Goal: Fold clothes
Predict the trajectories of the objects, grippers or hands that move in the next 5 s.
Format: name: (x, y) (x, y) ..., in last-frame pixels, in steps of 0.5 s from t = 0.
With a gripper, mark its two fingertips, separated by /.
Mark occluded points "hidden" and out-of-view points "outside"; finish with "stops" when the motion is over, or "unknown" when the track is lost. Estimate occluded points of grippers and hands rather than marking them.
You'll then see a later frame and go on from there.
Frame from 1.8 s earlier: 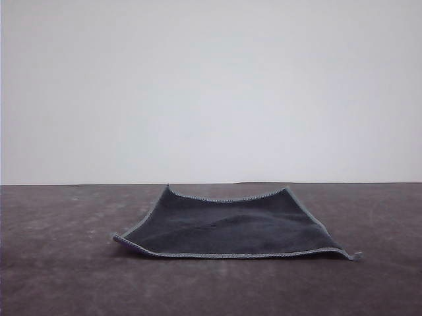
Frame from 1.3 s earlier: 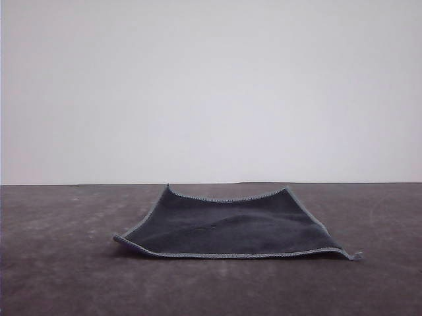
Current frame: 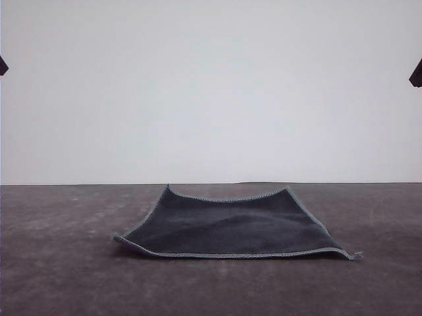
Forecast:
gray and purple cloth: (229, 228) (229, 228) (229, 228) (229, 228) (229, 228) (229, 228) (229, 229) (229, 229) (229, 221) stops
robot's left gripper: outside/(6, 67) outside/(13, 58) (11, 142)/(42, 124) (94, 174)/(118, 159) (136, 187)/(156, 175) (170, 206)/(188, 195) (181, 201)/(182, 200) (176, 201)/(176, 201) (169, 184)/(170, 184) (158, 182)/(158, 182) (127, 214)/(147, 204)
robot's right gripper: (408, 78)/(416, 82) (400, 75)/outside (385, 134)/(413, 149) (320, 168)/(341, 183) (291, 186)/(308, 199) (277, 192)/(292, 205) (276, 196)/(278, 197) (277, 197)/(277, 197) (281, 179)/(281, 180) (294, 179)/(294, 179) (309, 200)/(321, 210)

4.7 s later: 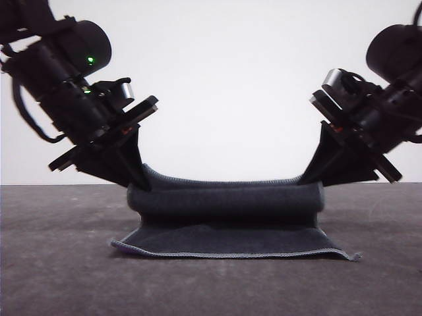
gray and purple cloth: (228, 217) (227, 223) (228, 238) (228, 238) (226, 238) (217, 235) (208, 233) (191, 231) (165, 230) stops
robot's left gripper: (147, 191)/(147, 191) (108, 209)/(140, 191) (50, 117)/(81, 96) outside/(17, 99) stops
robot's right gripper: (300, 187)/(300, 187) (320, 185)/(334, 197) (356, 158)/(373, 173) (354, 185)/(380, 204) (316, 228)/(339, 248) (301, 246)/(302, 246) (286, 216)/(287, 216) (196, 179)/(196, 179) (136, 150)/(157, 175) (268, 103)/(289, 115) (356, 119)/(379, 129)

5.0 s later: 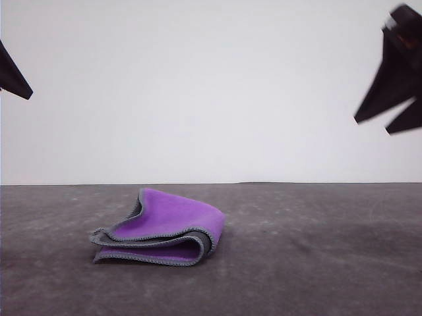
robot's left gripper: outside/(18, 98) (3, 106)/(3, 106) (2, 105)/(2, 105) outside outside stops
robot's right gripper: (356, 119)/(379, 129) (370, 128)/(371, 128) (370, 128)/(371, 128) (370, 127)/(370, 128) (369, 127)/(370, 127) (369, 126)/(370, 127) outside outside outside stops

